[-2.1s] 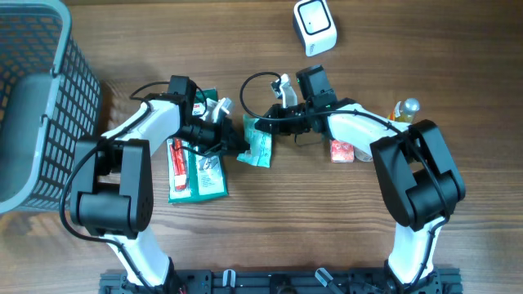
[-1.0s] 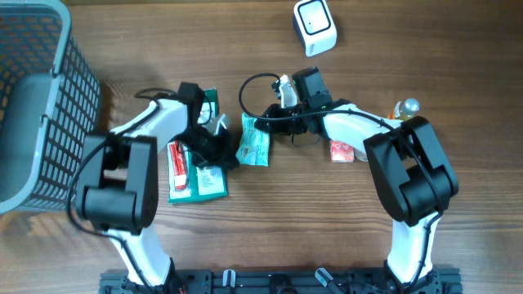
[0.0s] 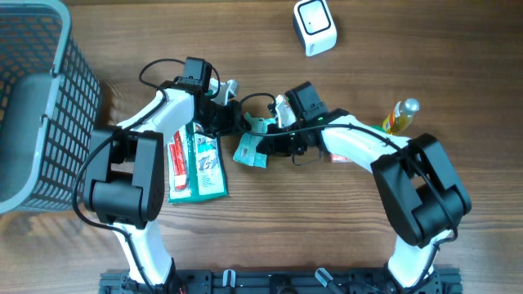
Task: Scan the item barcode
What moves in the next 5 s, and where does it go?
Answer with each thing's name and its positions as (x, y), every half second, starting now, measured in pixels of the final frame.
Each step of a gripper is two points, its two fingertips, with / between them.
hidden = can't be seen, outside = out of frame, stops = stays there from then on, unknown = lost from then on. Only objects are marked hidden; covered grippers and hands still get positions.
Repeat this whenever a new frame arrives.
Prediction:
small teal packet: (253, 140) (254, 141) (255, 141) (256, 141) (262, 142) (272, 143) stops
robot's left gripper: (249, 128)/(249, 128) (247, 129)/(247, 129) (226, 113)/(228, 113) (227, 124)/(227, 124) (238, 138)/(238, 138) (259, 136)/(259, 136) (258, 156)/(259, 156) (271, 150)/(271, 150) (269, 153)/(269, 153) (248, 134)/(248, 134) (160, 103)/(195, 95)
robot's right gripper: (258, 150)/(258, 150) (261, 153)/(261, 153) (258, 146)/(268, 147) (283, 133)/(301, 133) (284, 132)/(302, 134) (286, 130)/(303, 132) (286, 128)/(303, 130) (286, 130)/(304, 133) (278, 133)/(293, 137) (279, 135)/(281, 136) (279, 134)/(281, 134)

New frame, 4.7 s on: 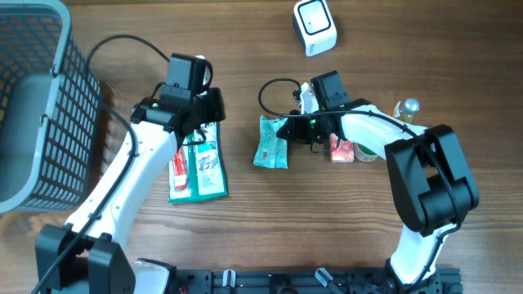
small teal packet: (272, 142) (271, 140) (300, 76) hidden (325, 11) hidden (311, 135) (308, 150) (310, 154) (314, 154) (315, 154)
robot's left gripper: (209, 103)/(213, 102) (154, 105)/(195, 95) (154, 105)/(195, 95) (154, 105)/(195, 95) (154, 105)/(195, 95) (154, 105)/(195, 95) (154, 105)/(195, 95) (154, 105)/(195, 95) (154, 105)/(195, 95) (154, 105)/(195, 95) (152, 119)/(171, 114)
robot's right gripper: (279, 135)/(281, 135) (279, 134)/(281, 134) (306, 69)/(308, 68) outside (312, 5)/(314, 3) (308, 11)/(311, 9) (314, 108)/(316, 107) (308, 144)/(311, 144) (304, 142)/(319, 142) (270, 142)/(288, 142) (248, 145)/(268, 144)

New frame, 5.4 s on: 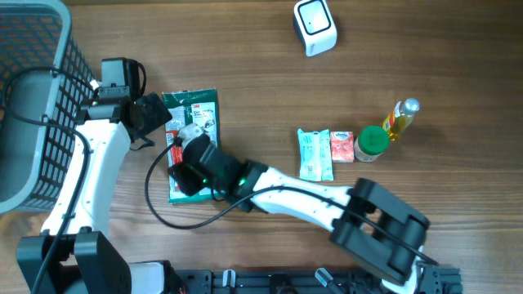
red stick sachet: (177, 161) (177, 161) (178, 160) (179, 160) (187, 157) (211, 147) (226, 148) (238, 145) (250, 142) (262, 146) (270, 173)
robot's right gripper: (170, 170)/(184, 162) (177, 172)/(189, 166) (179, 174)/(190, 169) (180, 175)/(188, 172) (186, 171)/(186, 171) (235, 162)/(235, 162) (243, 162)/(253, 152) (242, 165)/(250, 157) (247, 163)/(248, 161) (292, 166)/(292, 166) (293, 189)/(293, 189)

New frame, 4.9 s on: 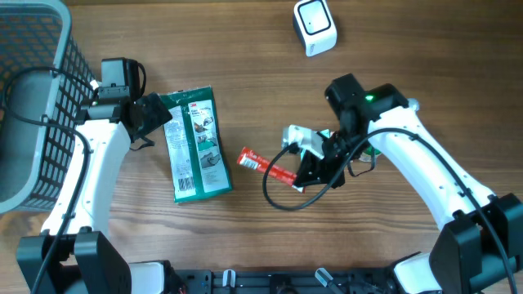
red stick sachet: (271, 170) (268, 177) (269, 154) (284, 70) (315, 15) (330, 23) (331, 55) (329, 102) (328, 149) stops
robot's right gripper: (297, 183)/(297, 182) (294, 190)/(294, 189) (289, 178)/(289, 178) (304, 79)/(305, 78) (338, 44)/(339, 44) (343, 30)/(344, 30) (342, 26)/(342, 26) (327, 152)/(328, 152) (312, 156)/(330, 157) (232, 132)/(252, 128) (237, 142)/(257, 138)

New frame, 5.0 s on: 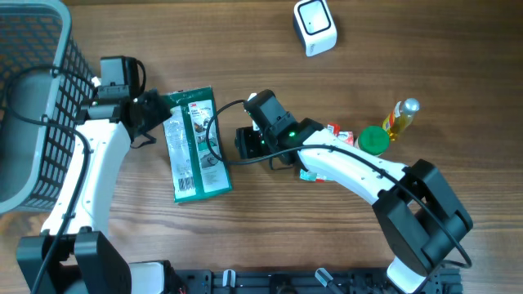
large green 3M package: (195, 144) (202, 144) (221, 145) (226, 145) stops
robot's left gripper: (128, 129)/(159, 110) (167, 152)/(167, 152) (199, 154)/(199, 154) (203, 153)/(203, 153) (203, 153)/(203, 153) (204, 153)/(204, 153) (204, 152)/(204, 152) (204, 152)/(204, 152) (204, 152)/(204, 152) (200, 140)/(200, 140) (151, 99)/(177, 92)
robot's right gripper: (237, 142)/(257, 138) (245, 138)/(265, 135) (247, 140)/(268, 138) (252, 145)/(273, 145) (245, 144)/(265, 144) (235, 150)/(255, 151) (221, 157)/(229, 158) (229, 157)/(232, 158) stops

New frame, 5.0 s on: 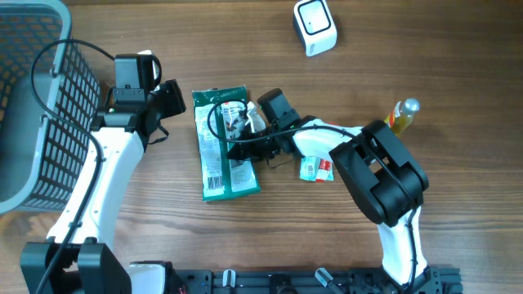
large green 3M package: (226, 143) (229, 133) (242, 117) (255, 116) (256, 117) (266, 77) (275, 37) hidden (314, 5) hidden hidden
robot's left gripper: (151, 99)/(177, 92) (132, 105)/(172, 93) stops
robot's right gripper: (229, 157)/(229, 157) (234, 150)/(235, 150) (242, 137)/(243, 137) (260, 133)/(260, 133) (260, 135)/(261, 135) (263, 139)/(263, 139) (287, 30)/(287, 30) outside outside (287, 20)/(288, 19) (316, 6)/(316, 6)

